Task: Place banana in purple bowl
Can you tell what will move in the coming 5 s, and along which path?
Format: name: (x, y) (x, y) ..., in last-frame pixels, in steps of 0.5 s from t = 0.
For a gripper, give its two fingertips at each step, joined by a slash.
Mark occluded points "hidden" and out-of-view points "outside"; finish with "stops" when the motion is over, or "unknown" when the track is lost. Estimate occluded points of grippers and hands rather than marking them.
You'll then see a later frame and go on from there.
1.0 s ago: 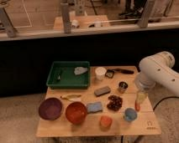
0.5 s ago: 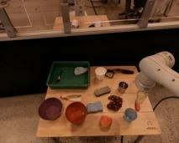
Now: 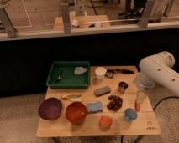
robot's right gripper: (137, 104)/(132, 84) (137, 104)/(132, 84) (137, 104)/(132, 84) (137, 104)/(132, 84) (137, 104)/(132, 84) (135, 103)/(129, 83) (117, 102)/(110, 82) (105, 103)/(97, 83) (105, 103)/(97, 83) (98, 102)/(89, 83) (78, 103)/(68, 86)

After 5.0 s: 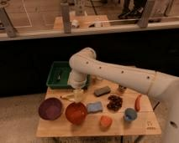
yellow banana: (72, 97) (72, 97) (72, 97) (72, 97) (72, 97) (72, 97) (72, 97) (72, 97) (72, 95) (64, 91) (59, 96)
robot's right gripper: (78, 103)/(68, 86) (65, 106)/(57, 90) (64, 105)/(58, 89) (64, 105)/(58, 89) (66, 103)/(61, 88) (67, 101)/(64, 91) (69, 102)/(65, 92) (69, 101)/(67, 95) (68, 96)/(68, 95) (63, 92)/(62, 91) (49, 97)/(49, 96)

